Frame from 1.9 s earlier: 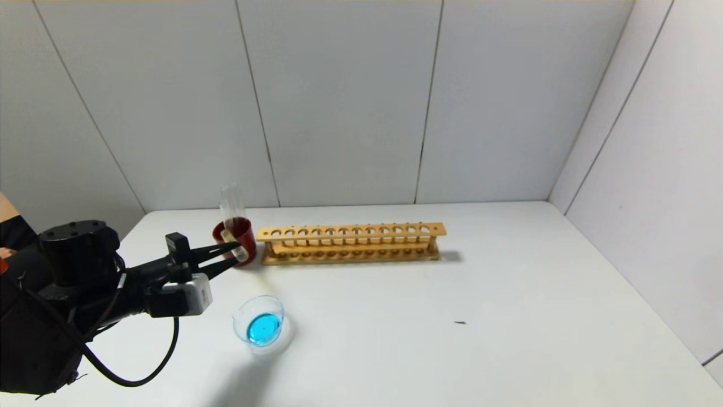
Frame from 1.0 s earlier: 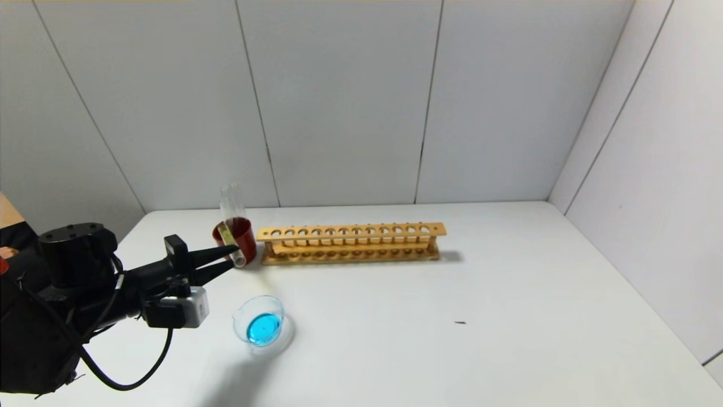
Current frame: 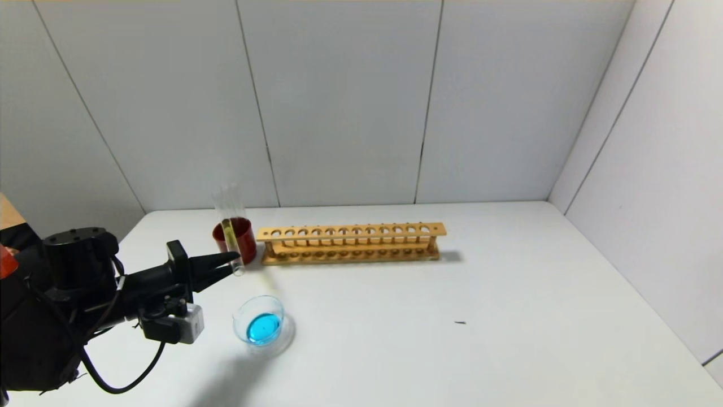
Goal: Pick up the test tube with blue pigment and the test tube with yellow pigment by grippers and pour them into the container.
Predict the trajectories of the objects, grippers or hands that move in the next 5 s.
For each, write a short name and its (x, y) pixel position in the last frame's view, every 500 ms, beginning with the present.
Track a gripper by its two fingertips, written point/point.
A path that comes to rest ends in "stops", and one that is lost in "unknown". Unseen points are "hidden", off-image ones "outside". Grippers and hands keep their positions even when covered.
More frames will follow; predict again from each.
test tube with yellow pigment: (233, 246) (230, 247) (233, 248) (234, 248) (235, 248) (235, 248) (236, 249) (237, 247) (235, 240) (233, 233) (226, 219)
robot's left gripper: (236, 261)/(237, 268) (233, 261)/(233, 268) (235, 264)/(235, 271) (236, 266)/(236, 272) (237, 264)/(237, 270) (238, 266)/(238, 272) (238, 267)/(238, 273) (239, 268)/(238, 273) (238, 260)/(238, 264) (238, 258)/(238, 262) (234, 248)/(234, 252)

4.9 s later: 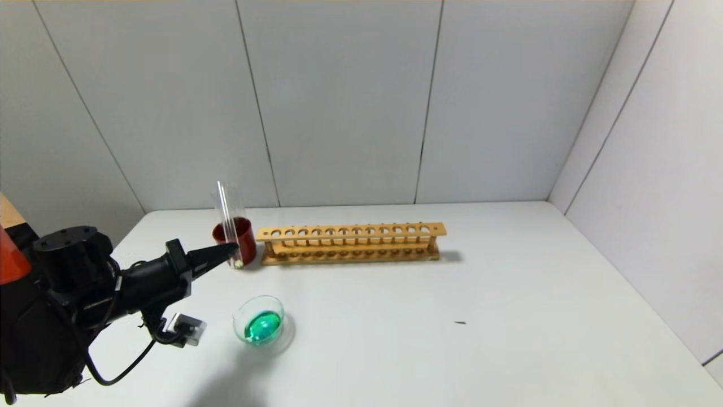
test tube with yellow pigment: (229, 225) (207, 181) hidden (163, 184) (206, 194) (207, 198) (211, 203) (217, 213) (222, 220) stops
robot's left gripper: (235, 252)/(234, 256) (228, 196)/(229, 203) (154, 166)/(162, 173) (157, 158)/(168, 159) (192, 172)/(200, 171) (196, 177)/(203, 176) (201, 180)/(208, 179) (211, 188)/(218, 187) (215, 192)/(222, 192) (204, 196)/(235, 195) (184, 175)/(234, 174)

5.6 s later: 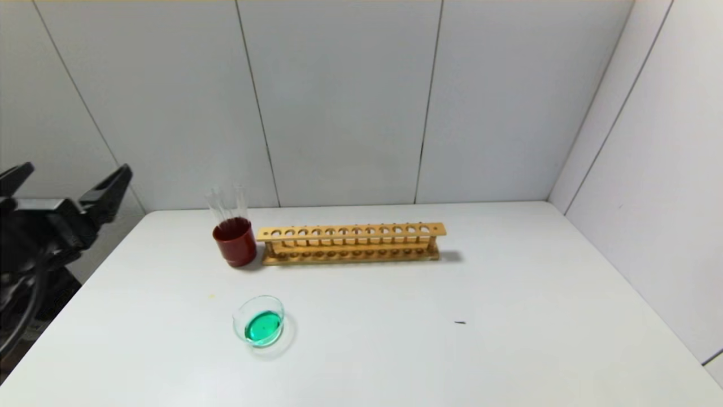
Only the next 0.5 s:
robot's left gripper: (54, 170)/(138, 171) outside

